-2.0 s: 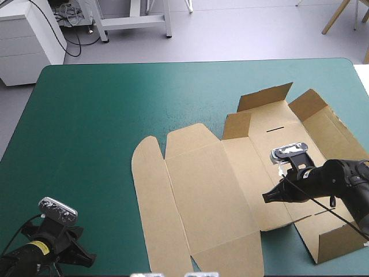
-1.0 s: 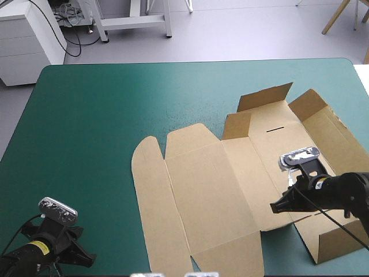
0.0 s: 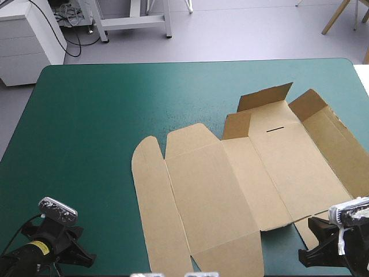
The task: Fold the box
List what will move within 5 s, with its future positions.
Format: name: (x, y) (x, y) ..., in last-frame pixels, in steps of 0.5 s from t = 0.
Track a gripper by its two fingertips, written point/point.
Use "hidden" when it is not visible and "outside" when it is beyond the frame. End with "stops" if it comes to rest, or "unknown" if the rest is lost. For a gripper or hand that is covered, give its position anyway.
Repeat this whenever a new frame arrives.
brown cardboard box: (253, 186) (253, 186) (253, 186) (253, 186) (253, 186) (253, 186) (253, 186) (251, 185) (239, 182) (225, 171) (223, 167)
right gripper: (308, 220)/(313, 217) (307, 220)/(324, 217) (296, 218)/(323, 210) (277, 211)/(294, 196) (266, 224)/(280, 207) (270, 225)/(283, 212) (275, 217)/(288, 209) (279, 217)/(287, 213) (281, 210)/(286, 207) (275, 175)/(279, 172) (259, 135)/(263, 133)

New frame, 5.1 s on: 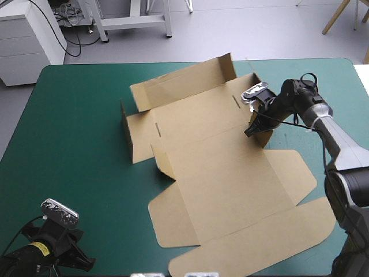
brown cardboard box: (224, 166) (205, 180) (195, 200) (194, 202) stops
left gripper: (78, 230)/(82, 233) (79, 229)/(83, 232) (77, 220)/(81, 223) (70, 207)/(74, 209) (67, 209)/(71, 212) (67, 211)/(71, 214) (66, 212)/(71, 215) (66, 214)/(70, 216) (64, 215)/(69, 217) (67, 213)/(72, 216) (82, 189)/(85, 192)
right gripper: (254, 125)/(258, 122) (214, 125)/(217, 122) (189, 138)/(191, 134) (187, 141)/(188, 136) (197, 139)/(200, 133) (236, 121)/(242, 114) (275, 103)/(283, 96) (295, 130)/(304, 125) (306, 179)/(315, 176) (315, 220)/(322, 218) (309, 225)/(314, 223)

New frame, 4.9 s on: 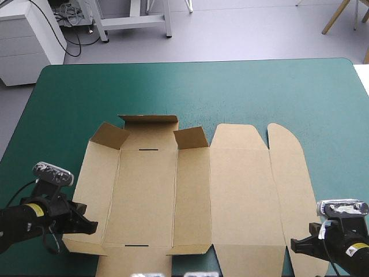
left gripper: (83, 204)/(86, 207) (79, 142)/(81, 145) (29, 150)/(39, 159) (16, 159)/(28, 171) (52, 185)/(62, 198) (69, 206)/(82, 219) (68, 207)/(80, 219) (71, 206)/(82, 218) (85, 202)/(96, 209) (98, 210)/(106, 217) (94, 217)/(98, 221)

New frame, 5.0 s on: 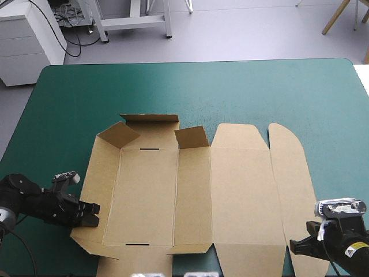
brown cardboard box: (196, 203) (185, 190) (202, 191) (221, 193) (225, 193) (234, 194) (237, 194) stops
left gripper: (94, 218)/(98, 222) (78, 182)/(81, 186) (116, 155)/(119, 159) (156, 128)/(158, 132) (170, 120)/(174, 123) (191, 120)/(195, 121) (196, 118)/(200, 120) stops
right gripper: (307, 223)/(312, 221) (307, 223)/(312, 220) (307, 223)/(312, 220) (307, 223)/(312, 220) (307, 223)/(312, 220) (309, 222)/(314, 220) (308, 222)/(314, 220) (309, 208)/(314, 206) (312, 168)/(317, 164) (315, 127)/(320, 123) (312, 107)/(318, 104)

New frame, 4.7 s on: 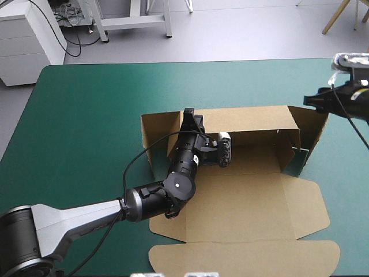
brown cardboard box: (240, 193) (239, 192) (239, 192) (238, 192) (237, 192) (236, 192) (234, 191) (231, 191) (232, 189) (233, 187) (234, 185)
left gripper: (197, 117)/(201, 118) (195, 116)/(200, 117) (194, 116)/(199, 117) (195, 117)/(199, 118) (195, 117)/(200, 119) (195, 117)/(201, 118) (193, 115)/(201, 117) (191, 114)/(202, 115) (184, 110)/(196, 114) (172, 105)/(185, 113) (151, 97)/(163, 108)
right gripper: (317, 108)/(322, 104) (309, 107)/(315, 105) (301, 112)/(309, 111) (295, 128)/(301, 126) (288, 144)/(294, 141) (283, 148)/(289, 145) (279, 145)/(287, 143) (275, 141)/(284, 140) (276, 138)/(284, 137) (281, 134)/(288, 133) (284, 132)/(289, 131)

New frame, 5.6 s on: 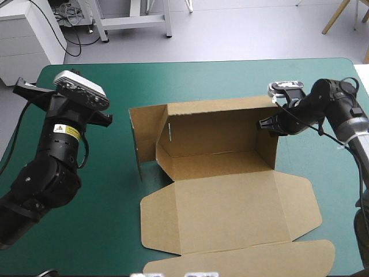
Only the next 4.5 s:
brown cardboard box: (227, 187) (221, 180) (216, 179) (214, 179) (218, 182) (222, 181) (220, 167) (217, 169) (201, 179) (186, 186)
left gripper: (72, 72)/(78, 72) (57, 110)/(62, 112) (57, 122)/(62, 124) (57, 125)/(61, 128) (57, 128)/(61, 130) (70, 128)/(74, 131) (103, 126)/(105, 130) (121, 127)/(122, 132) (135, 132)/(136, 136) (133, 139)/(136, 142)
right gripper: (270, 134)/(276, 133) (256, 122)/(262, 121) (252, 118)/(270, 116) (249, 123)/(269, 121) (249, 129)/(264, 128) (256, 124)/(262, 122) (264, 105)/(270, 104) (260, 114)/(266, 113) (246, 133)/(252, 132) (228, 138)/(234, 137)

